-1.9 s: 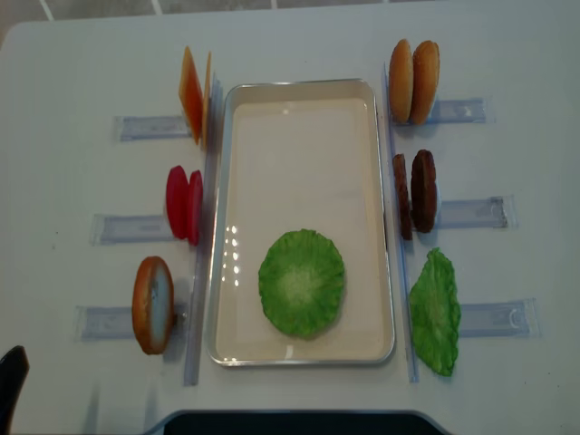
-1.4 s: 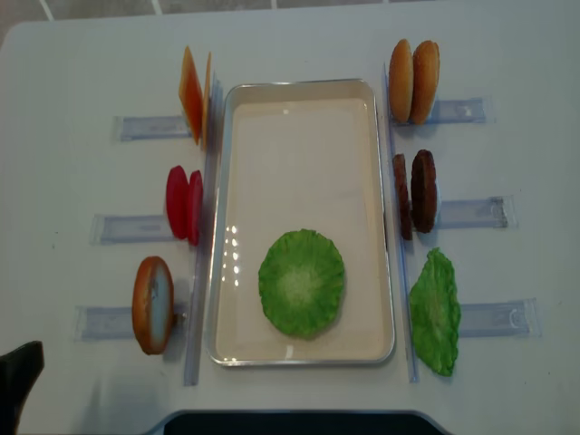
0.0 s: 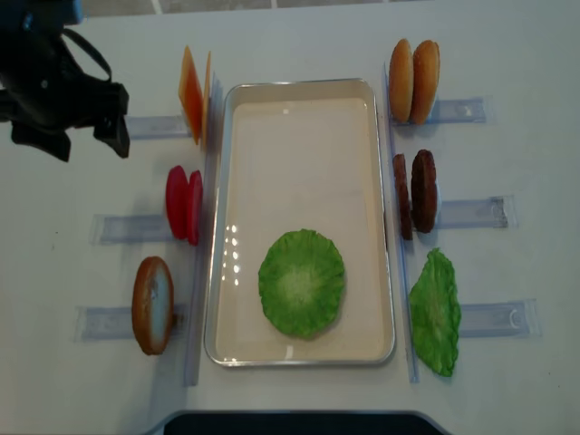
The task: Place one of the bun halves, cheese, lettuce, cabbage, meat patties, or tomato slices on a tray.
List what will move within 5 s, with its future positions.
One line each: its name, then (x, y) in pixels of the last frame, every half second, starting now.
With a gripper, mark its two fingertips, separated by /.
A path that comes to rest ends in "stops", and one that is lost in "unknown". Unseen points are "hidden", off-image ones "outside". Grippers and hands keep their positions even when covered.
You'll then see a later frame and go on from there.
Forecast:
red tomato slice: (195, 208) (195, 208) (195, 208) (195, 208) (195, 208) (195, 208) (194, 208) (191, 208) (202, 192) (228, 202) (253, 250)
black robot gripper: (66, 160)/(124, 157) (116, 173)/(174, 173) (165, 186)/(223, 189) (174, 191)/(232, 196) (172, 194)/(230, 202) (176, 201)/(230, 210) (183, 206)/(216, 213) (186, 207)/(197, 211) (196, 193)/(204, 192) (220, 204)/(224, 200) (244, 252)/(241, 254)

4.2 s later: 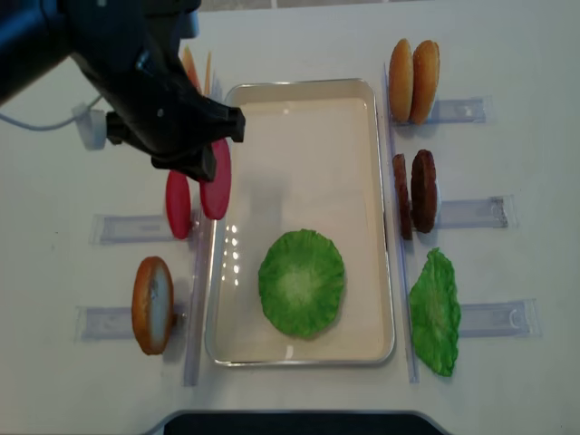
red tomato slice: (215, 177) (240, 225) (265, 263) (291, 269) (308, 269) (312, 279) (307, 283) (301, 285) stops
black robot gripper: (208, 179)/(216, 172) (232, 227)/(232, 226) (256, 265)/(251, 268) (282, 269)/(276, 271) (299, 269)/(292, 272) (302, 279)/(295, 281) (302, 277)/(290, 276) (302, 270)/(284, 268) (270, 208)/(254, 214) (153, 214)/(145, 218) (84, 240)/(81, 241)

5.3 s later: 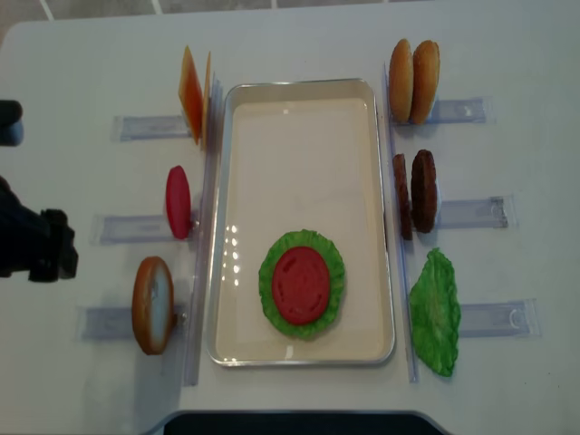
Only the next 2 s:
black robot gripper: (76, 266)/(72, 265) (72, 356)/(67, 354) (64, 356)/(63, 361) (56, 356)/(59, 368) (52, 356)/(57, 372)

